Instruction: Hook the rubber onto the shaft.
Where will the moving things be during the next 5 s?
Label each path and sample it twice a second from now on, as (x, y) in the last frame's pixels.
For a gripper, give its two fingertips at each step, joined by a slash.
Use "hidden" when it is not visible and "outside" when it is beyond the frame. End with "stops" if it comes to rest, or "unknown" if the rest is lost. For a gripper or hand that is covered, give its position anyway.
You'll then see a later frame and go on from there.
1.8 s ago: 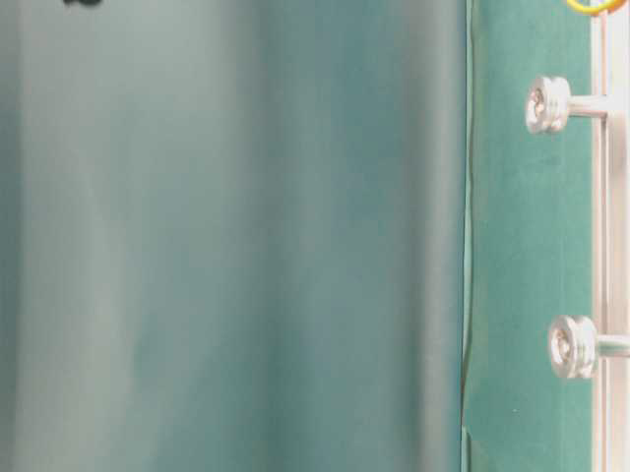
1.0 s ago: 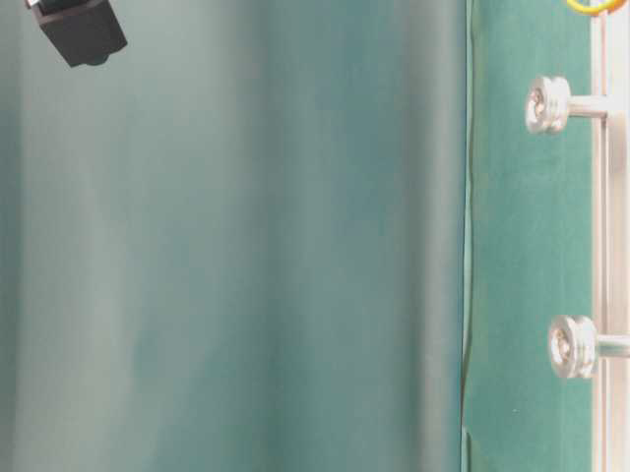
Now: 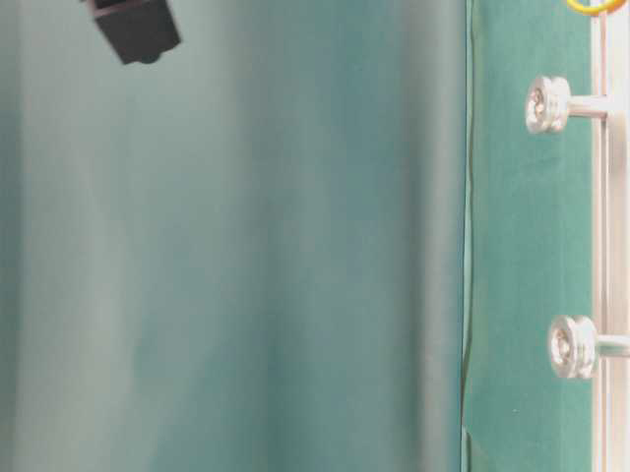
orange rubber band: (596, 5) (596, 5) (596, 5) (596, 5) (596, 5) (596, 9) (596, 11) (565, 13) (492, 17) (418, 21) (412, 44)

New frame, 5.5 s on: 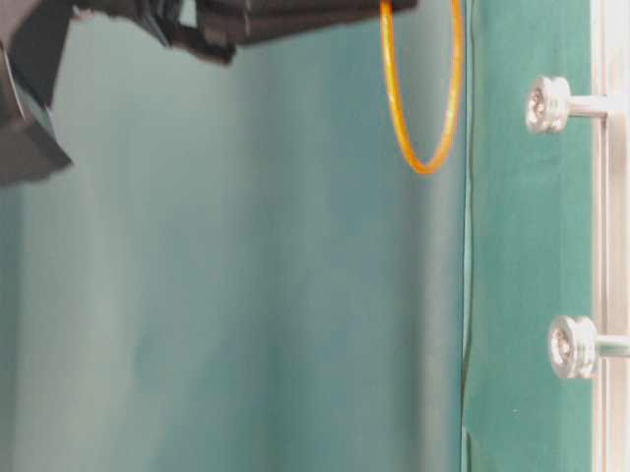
orange rubber band: (421, 71) (432, 96) (433, 96) (447, 93) (487, 89) (504, 87) (504, 87) (509, 83) (513, 80) (516, 77) (521, 71)
robot's right gripper: outside (416, 29)/(413, 33) (416, 30)/(413, 33) (425, 28)/(422, 32) (486, 23)/(482, 27) (500, 20)/(496, 24) (500, 19)/(496, 23) (503, 15)/(499, 19) (513, 0)/(508, 5) outside outside

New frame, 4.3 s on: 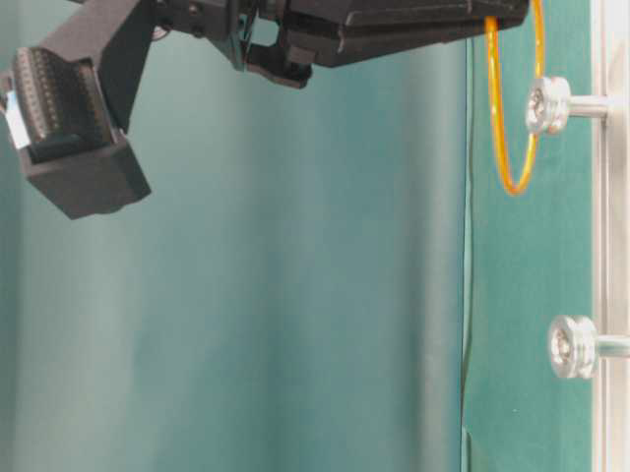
orange rubber band: (514, 79) (519, 73) (525, 67) (528, 65) (532, 62) (536, 58) (539, 61) (534, 87) (528, 124) (532, 145) (531, 164)
robot's right gripper: outside/(509, 1) outside outside outside outside outside outside (550, 28)/(549, 20) (521, 175)/(521, 166) (516, 246)/(516, 236) (509, 281)/(509, 272)

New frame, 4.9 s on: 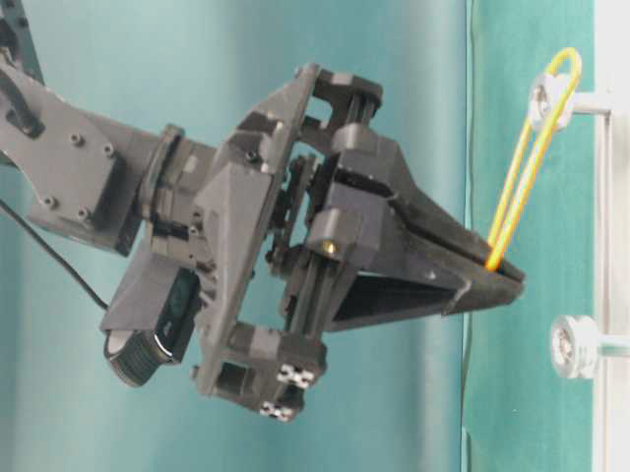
orange rubber band: (532, 161) (531, 178) (531, 194) (529, 195) (529, 206) (533, 217) (536, 226) (542, 228) (552, 230) (562, 230) (568, 227)
robot's right gripper: (509, 275)/(509, 266) (506, 316)/(507, 307) (517, 331)/(517, 321) (513, 331)/(514, 322) (509, 352)/(510, 342) (519, 374)/(520, 365) (531, 397)/(532, 388) (537, 398)/(538, 389) (572, 396)/(572, 386) (587, 403)/(587, 394) (598, 399)/(598, 389)

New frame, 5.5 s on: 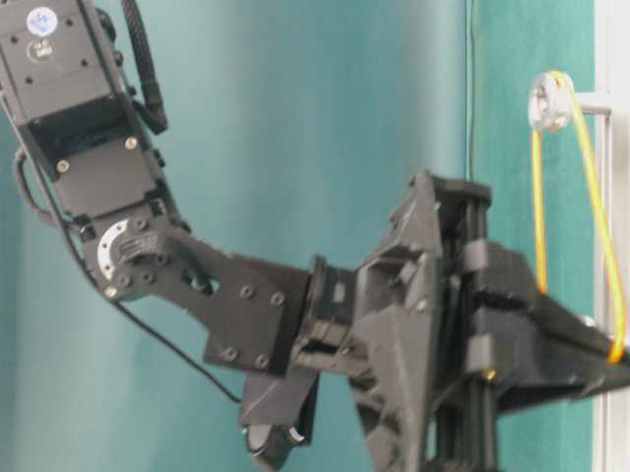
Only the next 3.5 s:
robot's right gripper: (626, 365)/(625, 355) (604, 275)/(603, 266) (601, 270)/(600, 261) (601, 274)/(599, 261) (599, 341)/(582, 203) (538, 335)/(531, 199) (381, 273)/(393, 147) (339, 235)/(351, 117)

